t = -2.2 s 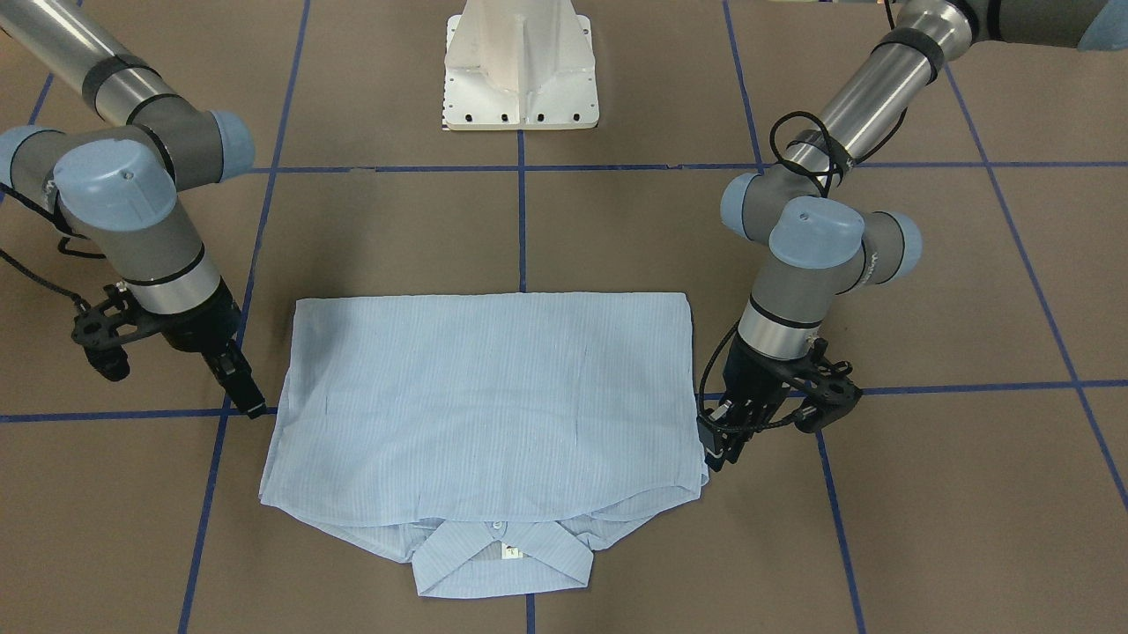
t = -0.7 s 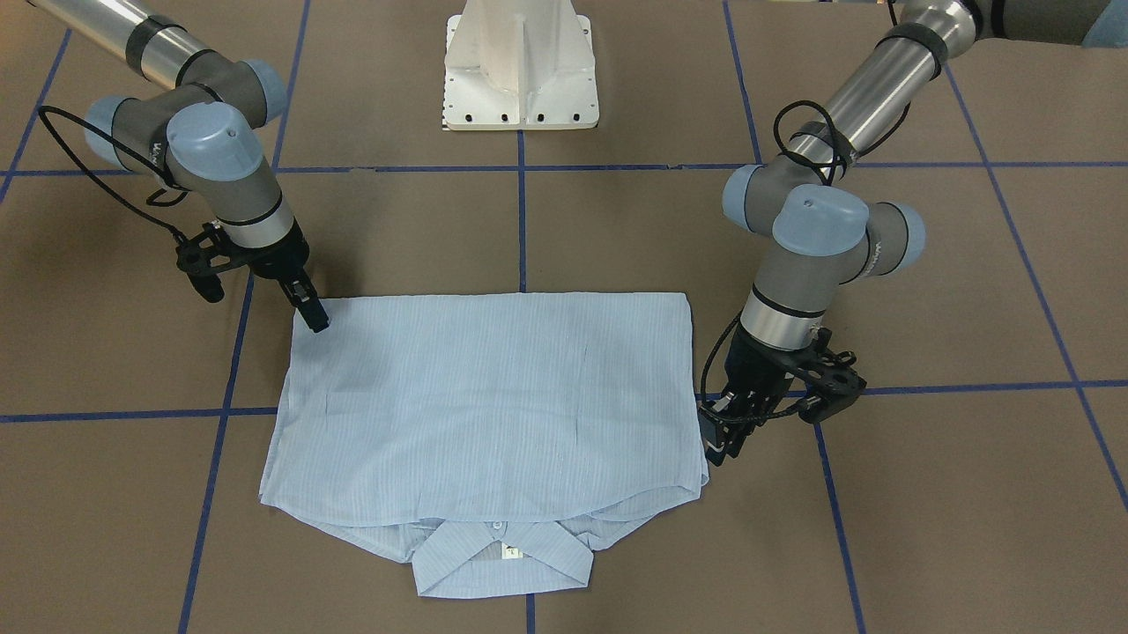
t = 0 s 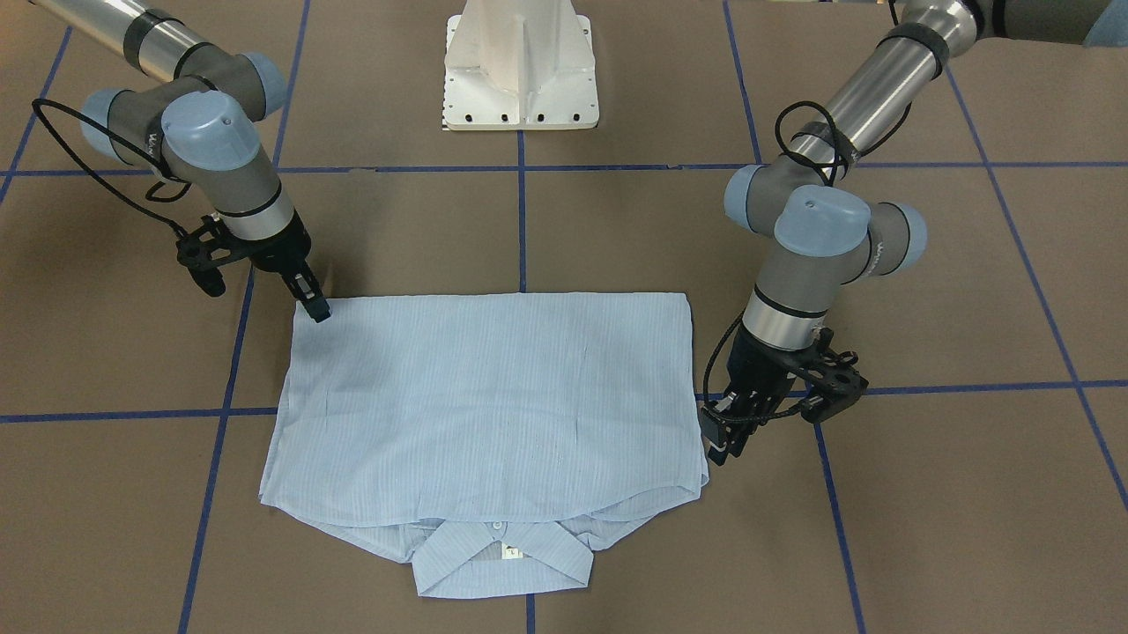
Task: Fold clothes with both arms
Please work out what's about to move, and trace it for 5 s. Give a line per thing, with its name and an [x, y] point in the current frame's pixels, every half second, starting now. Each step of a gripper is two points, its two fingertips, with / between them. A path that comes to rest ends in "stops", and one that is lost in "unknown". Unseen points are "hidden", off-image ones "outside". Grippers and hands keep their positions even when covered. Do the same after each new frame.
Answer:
light blue collared shirt: [488, 428] [466, 396] [443, 365] [423, 331] [410, 293] [409, 289] [409, 289] [412, 292] [429, 313] [447, 333] [464, 355]
robot's left gripper: [730, 454]/[715, 462] [733, 453]/[717, 462] [730, 450]/[714, 458] [716, 401]/[699, 407] [652, 292]/[636, 297] [622, 255]/[602, 262] [615, 258]/[593, 266] [613, 267]/[592, 275] [616, 276]/[602, 282] [634, 323]/[634, 323] [636, 473]/[636, 473]
robot's right gripper: [325, 318]/[312, 298] [314, 309]/[314, 309] [286, 262]/[286, 262] [311, 133]/[311, 132] [343, 75]/[328, 60] [313, 173]/[283, 136] [255, 286]/[221, 251] [236, 313]/[203, 278] [230, 327]/[197, 291] stops

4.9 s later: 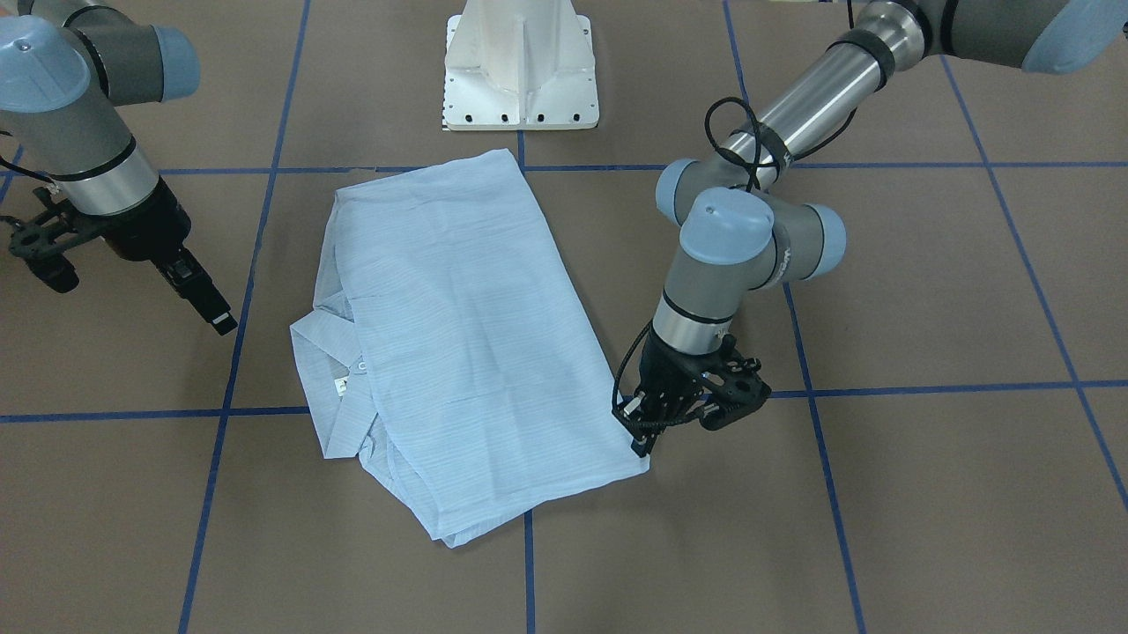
light blue collared shirt: [462, 350] [473, 379] [479, 387] [485, 393] [487, 394] [487, 394] [487, 394] [487, 394] [486, 394] [486, 386] [485, 378]
robot's left gripper: [638, 451]/[638, 451] [618, 533]/[618, 533] [637, 552]/[637, 552] [639, 541]/[613, 548] [664, 475]/[638, 481] [665, 464]/[638, 469] [664, 462]/[636, 468] [669, 461]/[642, 467] [675, 449]/[649, 455] [666, 338]/[645, 342] [628, 229]/[610, 233]
robot's right gripper: [231, 330]/[199, 294] [267, 327]/[231, 294] [337, 312]/[295, 288] [403, 270]/[358, 251] [435, 239]/[401, 213] [441, 223]/[417, 195] [441, 225]/[418, 198] [438, 222]/[427, 208] [434, 213]/[433, 213] [434, 199]/[433, 199] [437, 187]/[437, 187]

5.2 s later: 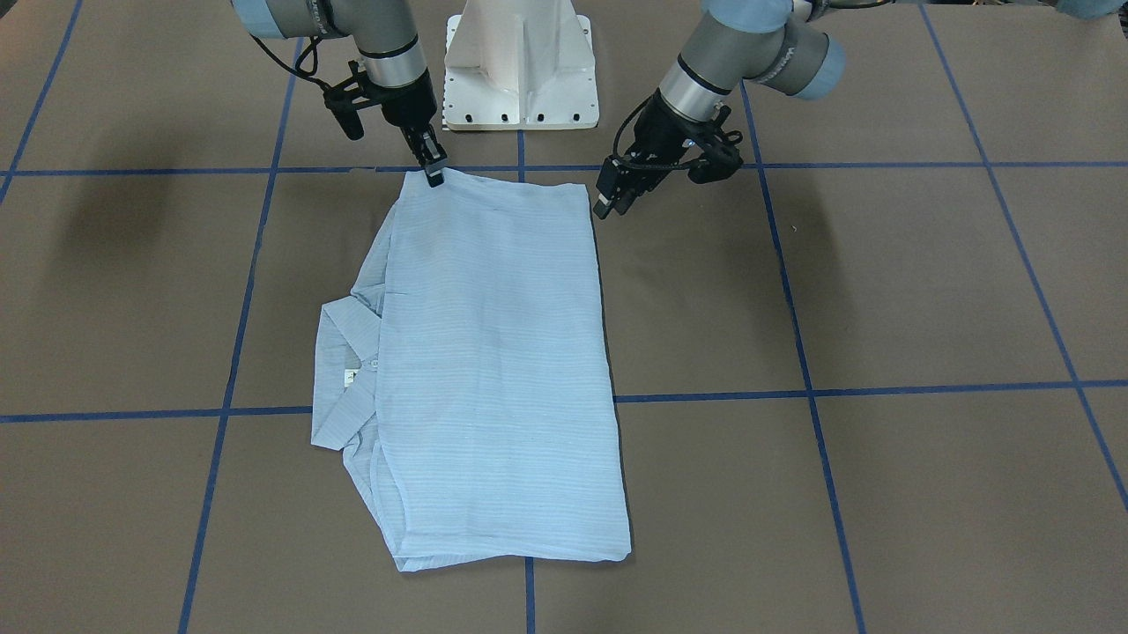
light blue collared shirt: [485, 375] [485, 375] [485, 375] [484, 371] [482, 357] [479, 342] [476, 322] [473, 299] [478, 328] [482, 357] [485, 376]
robot's left gripper: [614, 210]/[595, 214] [592, 185]/[572, 190] [586, 186]/[566, 192] [587, 191]/[567, 197] [581, 192]/[565, 197] [564, 181]/[564, 181] [553, 123]/[552, 123] [567, 120]/[566, 120] [573, 235]/[572, 235] [591, 362]/[591, 362] [617, 435]/[617, 436]
robot's right gripper: [436, 186]/[436, 186] [437, 184]/[436, 183] [437, 183]/[437, 182] [437, 183]/[436, 182] [438, 182]/[437, 181] [437, 179]/[436, 179] [415, 126]/[415, 125] [403, 146]/[403, 145] [411, 261]/[410, 261] [431, 379]/[431, 378] [439, 442]/[437, 440]

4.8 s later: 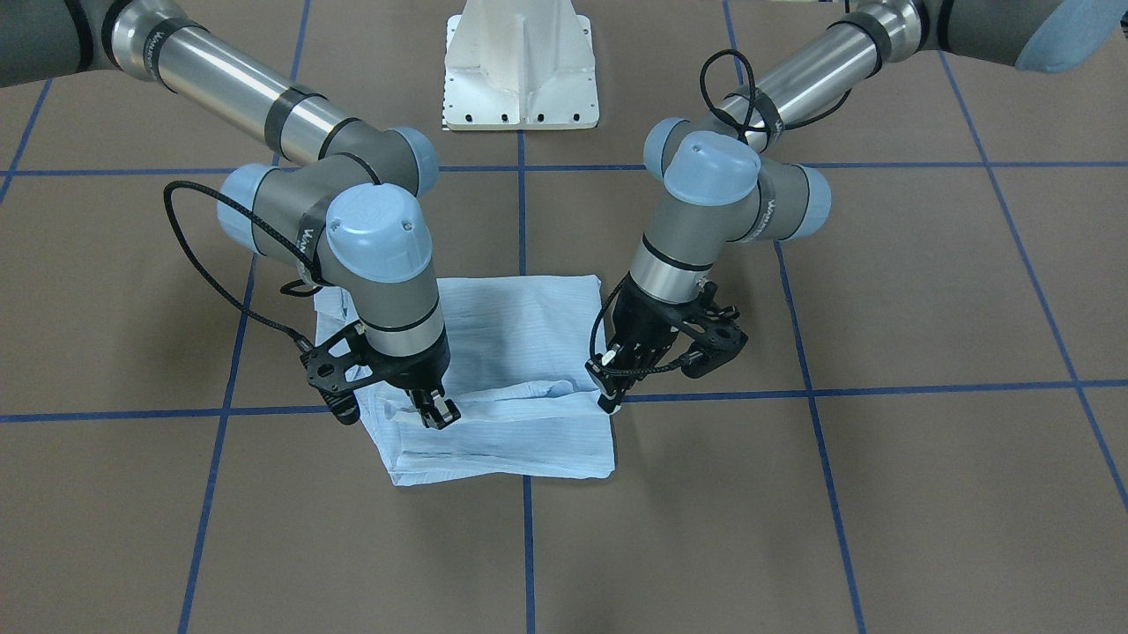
robot's left gripper: [606, 407]/[606, 407] [643, 456]/[624, 466] [676, 451]/[626, 473] [756, 417]/[698, 419] [926, 359]/[858, 346] outside/[1054, 276] outside outside outside outside outside
robot's right gripper: [434, 420]/[433, 419] [445, 466]/[428, 449] [405, 501]/[355, 459] [272, 491]/[211, 460] [81, 444]/[9, 431] outside outside outside stops

